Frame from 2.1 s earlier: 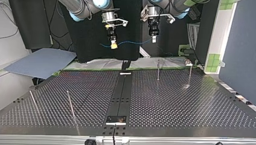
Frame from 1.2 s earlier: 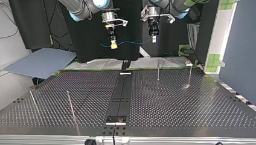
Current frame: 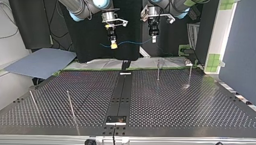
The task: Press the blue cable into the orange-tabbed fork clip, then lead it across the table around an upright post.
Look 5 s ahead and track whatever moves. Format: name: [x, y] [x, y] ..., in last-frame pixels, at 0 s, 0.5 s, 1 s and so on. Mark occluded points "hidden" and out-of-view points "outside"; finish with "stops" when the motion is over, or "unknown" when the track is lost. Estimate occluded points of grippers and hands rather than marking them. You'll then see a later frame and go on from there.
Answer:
blue cable: [139, 43] [139, 43] [139, 43] [139, 43] [139, 43] [139, 43] [139, 43] [142, 42] [144, 40] [143, 41] [143, 42]
robot's left gripper: [154, 42] [154, 42] [154, 42] [154, 42] [154, 42] [154, 41] [154, 41] [154, 41] [154, 41] [155, 37] [160, 38]
robot's right gripper: [114, 46] [114, 46] [114, 46] [114, 46] [114, 46] [115, 46] [115, 46] [120, 41] [120, 35] [115, 45] [116, 49]

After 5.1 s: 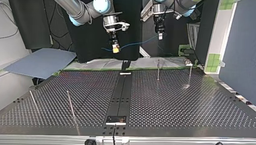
blue cable: [143, 42] [147, 45] [148, 48] [149, 52] [148, 56] [149, 58] stops
robot's left gripper: [161, 39] [166, 42] [168, 48] [166, 50] [162, 55] [164, 59] [166, 62] [167, 64] [167, 61] stops
robot's right gripper: [117, 50] [121, 51] [124, 53] [123, 54] [124, 57] [124, 57] [124, 57] stops

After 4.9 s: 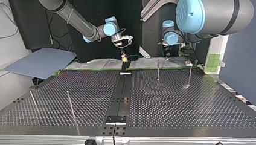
blue cable: [150, 59] [150, 60] [150, 60] [150, 61] [149, 62] [149, 64] [148, 65] [149, 66] [148, 65] stops
robot's left gripper: [168, 60] [168, 62] [168, 65] [168, 67] [168, 68] [170, 71] [171, 71] [171, 69] [168, 65] [168, 62] [164, 57]
robot's right gripper: [125, 58] [125, 59] [124, 59] [123, 60] [123, 61] [120, 64] [120, 65] [121, 66] stops

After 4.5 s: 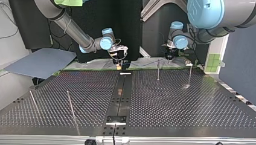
robot's left gripper: [168, 62] [164, 57] [162, 58] [164, 57] [163, 56] [162, 57] [161, 57] [161, 56] [160, 55] [155, 57] [153, 60]

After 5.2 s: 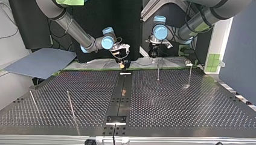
robot's left gripper: [152, 61] [152, 62] [151, 65] [151, 66] [153, 66] [151, 67] [151, 67] [150, 67] [148, 67] [146, 69] [144, 72]
robot's right gripper: [122, 65] [122, 65] [122, 65] [122, 65] [122, 65] [122, 65] [122, 65] [122, 65] [122, 65] [118, 67] [117, 71]

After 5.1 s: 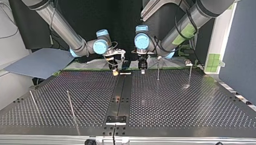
blue cable: [146, 70] [144, 72] [142, 75] [137, 82] [132, 89] [126, 93] [121, 99] [119, 102] [115, 104] [110, 106] [106, 106]
robot's left gripper: [143, 73] [141, 76] [140, 80] [136, 86] [134, 92] [130, 97] [126, 101] [123, 106] [117, 107] [109, 111] [104, 110]
robot's right gripper: [116, 72] [114, 77] [109, 84] [101, 92] [96, 96] [84, 99] [75, 102] [69, 103] [63, 104] [54, 105] [45, 105]

